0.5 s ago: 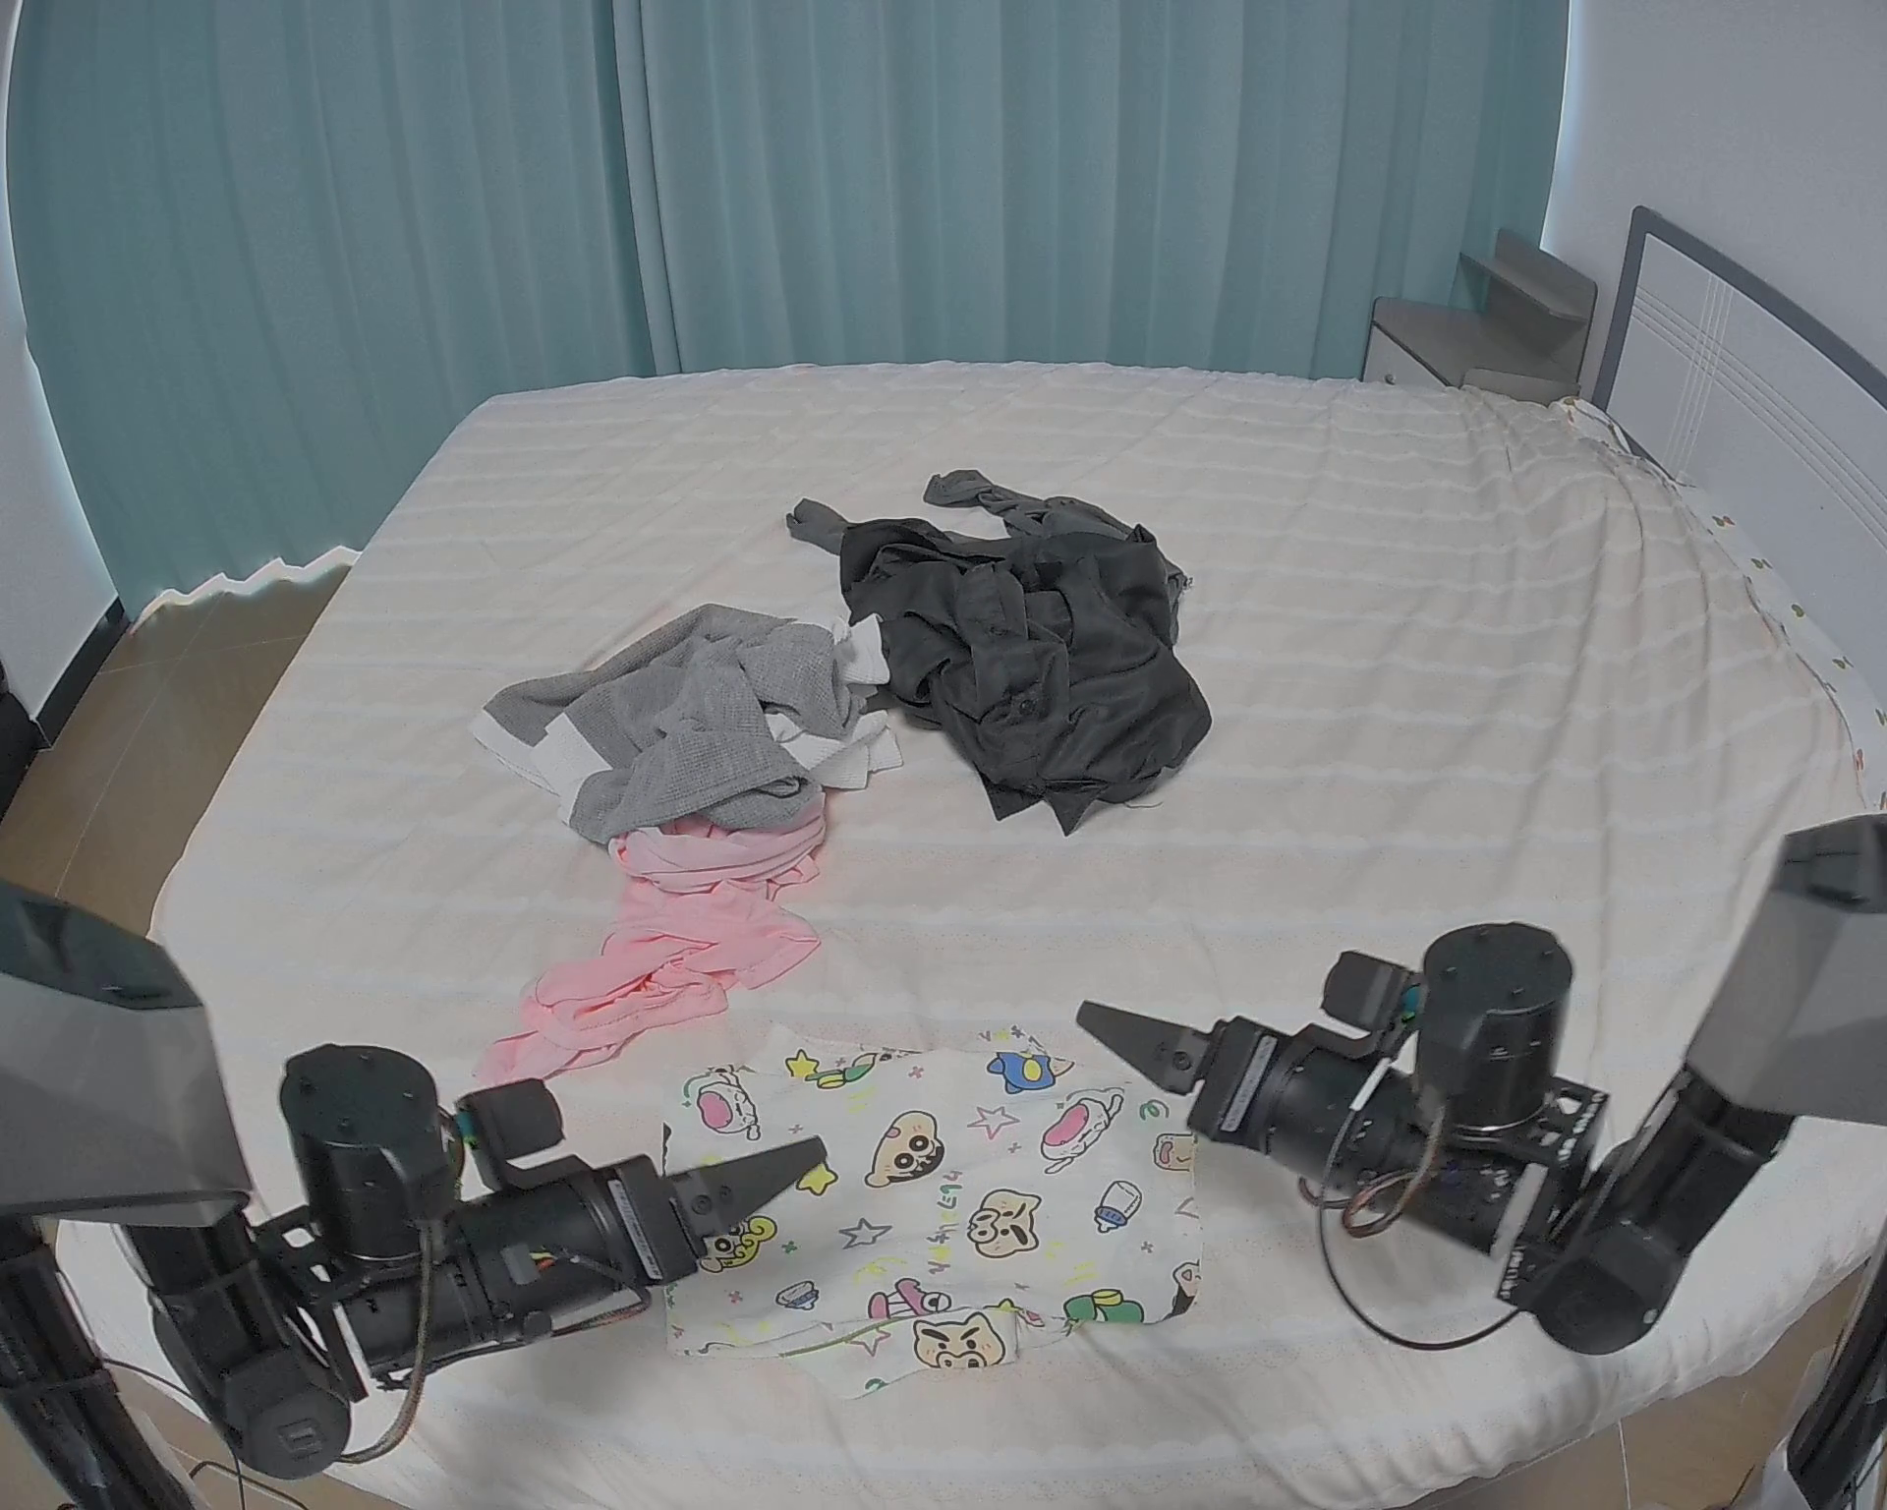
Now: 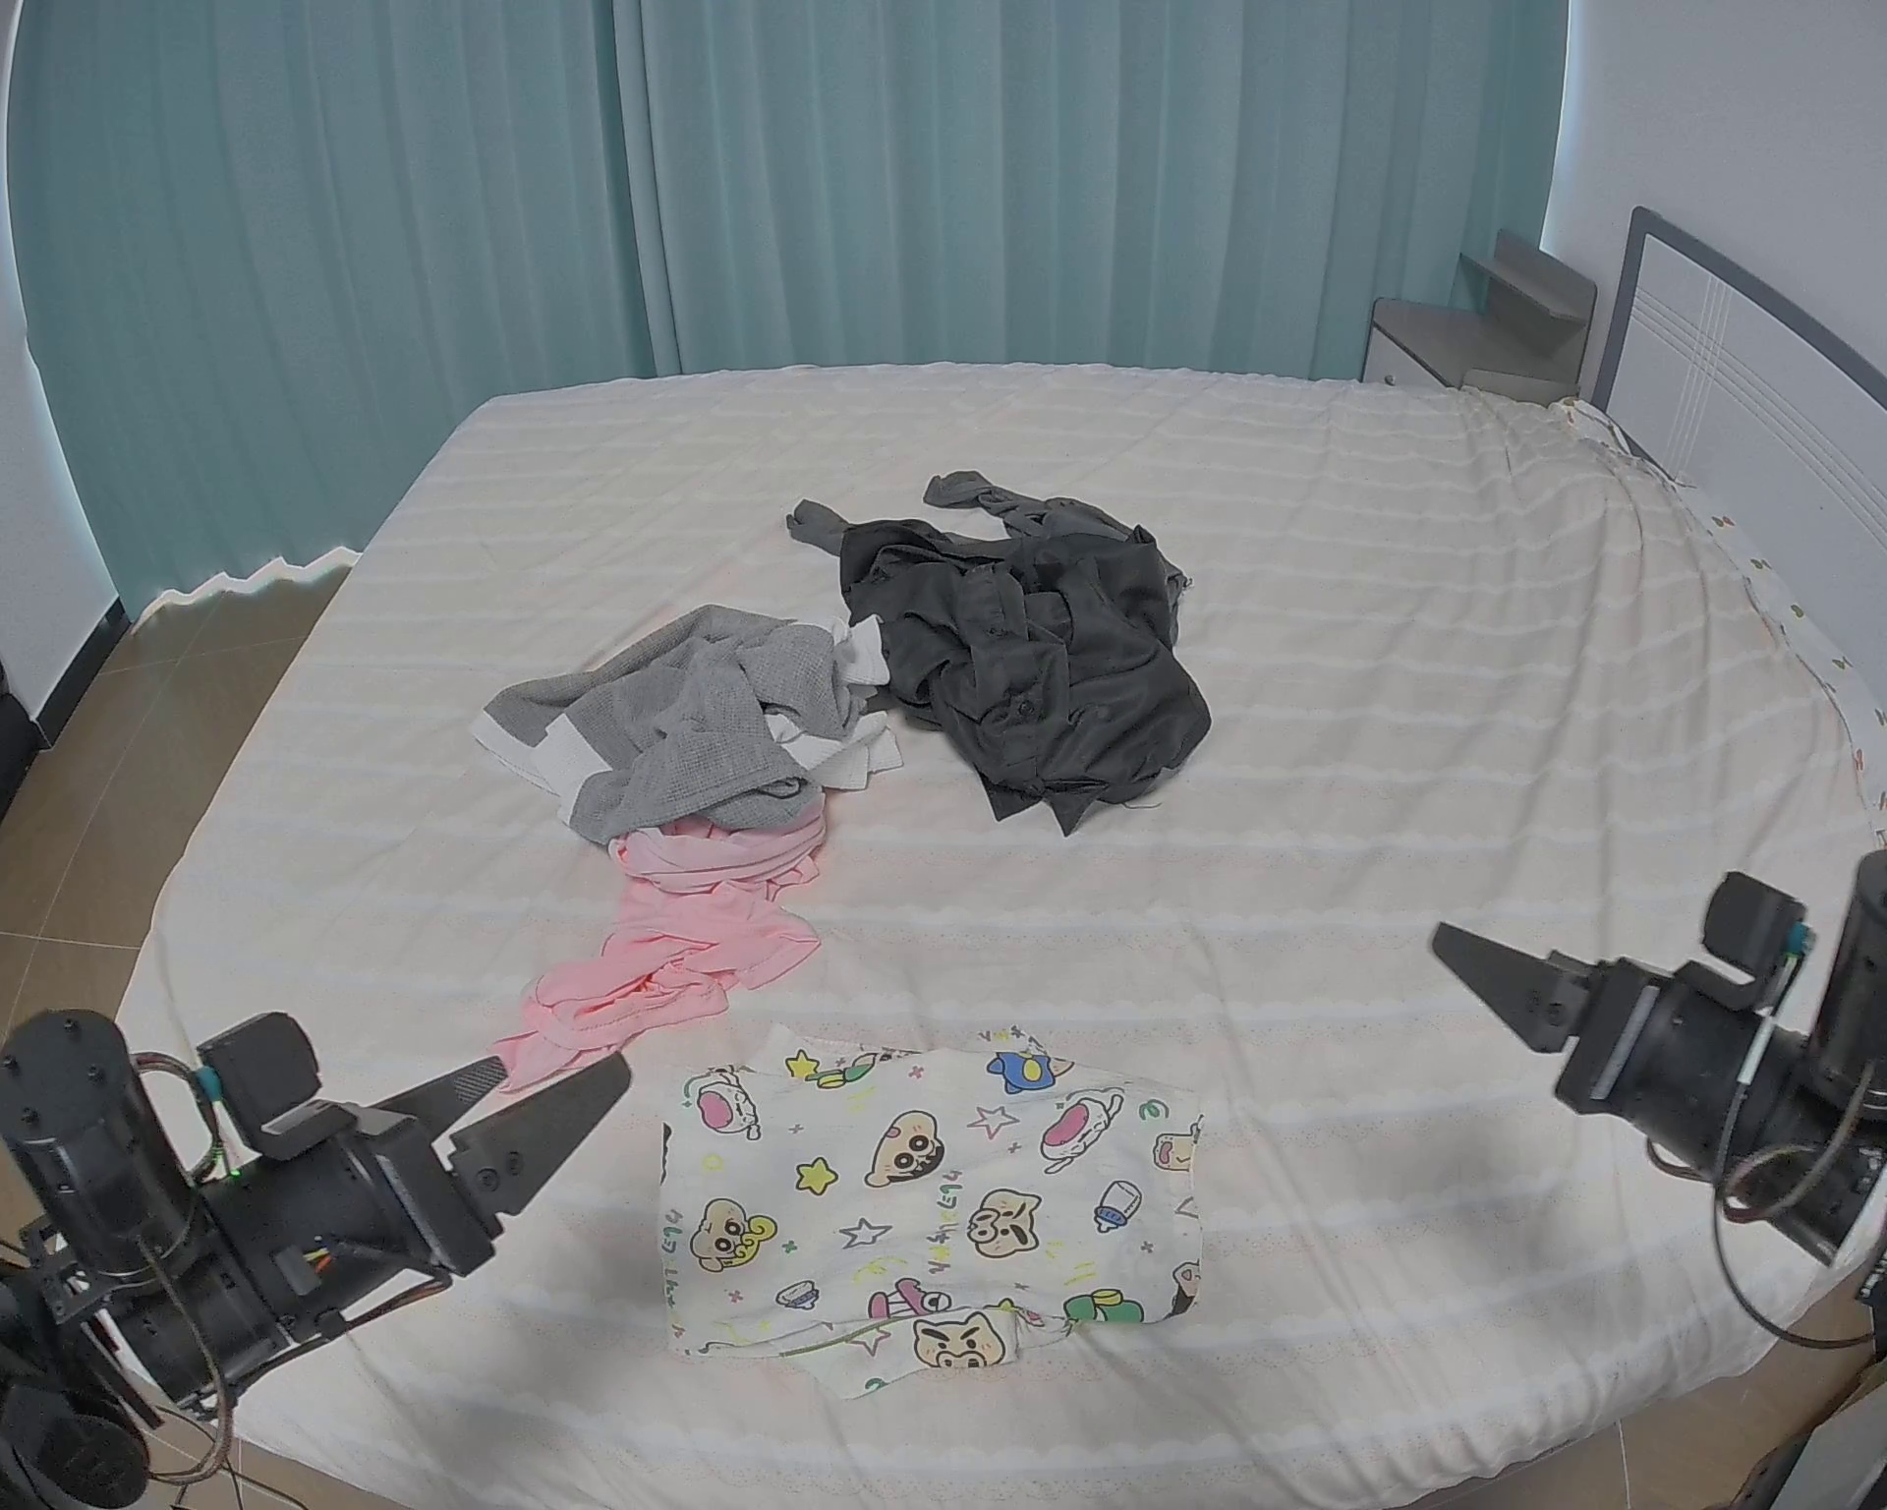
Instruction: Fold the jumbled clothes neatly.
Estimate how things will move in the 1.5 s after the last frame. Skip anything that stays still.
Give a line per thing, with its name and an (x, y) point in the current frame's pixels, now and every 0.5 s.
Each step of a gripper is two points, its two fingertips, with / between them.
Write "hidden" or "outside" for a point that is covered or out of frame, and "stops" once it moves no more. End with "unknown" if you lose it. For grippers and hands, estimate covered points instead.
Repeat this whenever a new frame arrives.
robot's left gripper: (491, 1070)/(605, 1070) (169, 1119)/(276, 1132) outside/(91, 1243) (97, 1273)/(231, 1351)
robot's right gripper: (1450, 918)/(1554, 951) (1794, 965)/(1859, 996) (1815, 1207)/outside (1778, 1263)/(1877, 1194)

